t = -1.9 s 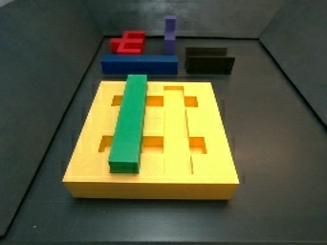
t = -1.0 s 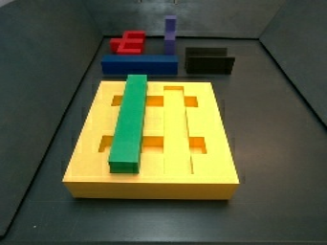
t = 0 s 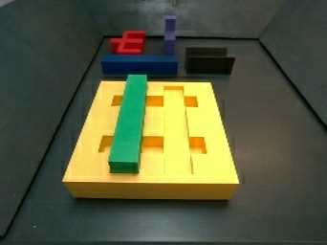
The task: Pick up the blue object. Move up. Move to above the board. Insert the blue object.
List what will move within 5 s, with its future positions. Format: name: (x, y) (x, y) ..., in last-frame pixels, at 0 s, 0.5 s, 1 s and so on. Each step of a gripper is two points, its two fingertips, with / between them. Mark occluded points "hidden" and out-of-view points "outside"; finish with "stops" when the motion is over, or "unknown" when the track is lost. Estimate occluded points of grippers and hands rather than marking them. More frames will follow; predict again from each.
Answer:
robot gripper: (145, 0)/(176, 6) (148, 0)/(173, 7) (152, 1)/(168, 11) (155, 8)/(161, 20) (156, 11)/(157, 24) (155, 25)/(153, 39) (152, 43)/(150, 58) (147, 53)/(145, 68) (144, 57)/(141, 73) (142, 59)/(139, 74) (141, 62)/(139, 71)

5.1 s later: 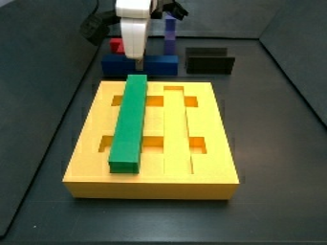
long blue block: (140, 65) (141, 65) (141, 63) (140, 53) (136, 10) hidden hidden hidden hidden hidden hidden
robot gripper: (141, 62)/(139, 70) (142, 62)/(141, 70) (141, 61)/(140, 69) (141, 52)/(140, 59) (137, 9)/(135, 11) outside outside outside outside outside outside

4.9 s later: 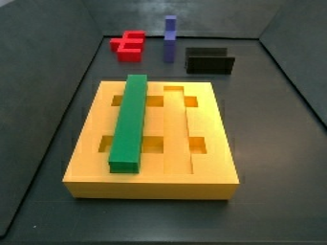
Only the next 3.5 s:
long blue block: hidden (185, 3) (191, 40) (193, 84) (191, 103) (186, 109) (182, 115) (179, 119)
robot gripper: outside outside (165, 35)/(202, 33) (172, 81)/(204, 78) (173, 100)/(201, 98) (169, 106)/(197, 104) (166, 112)/(193, 110) (163, 115)/(191, 114)

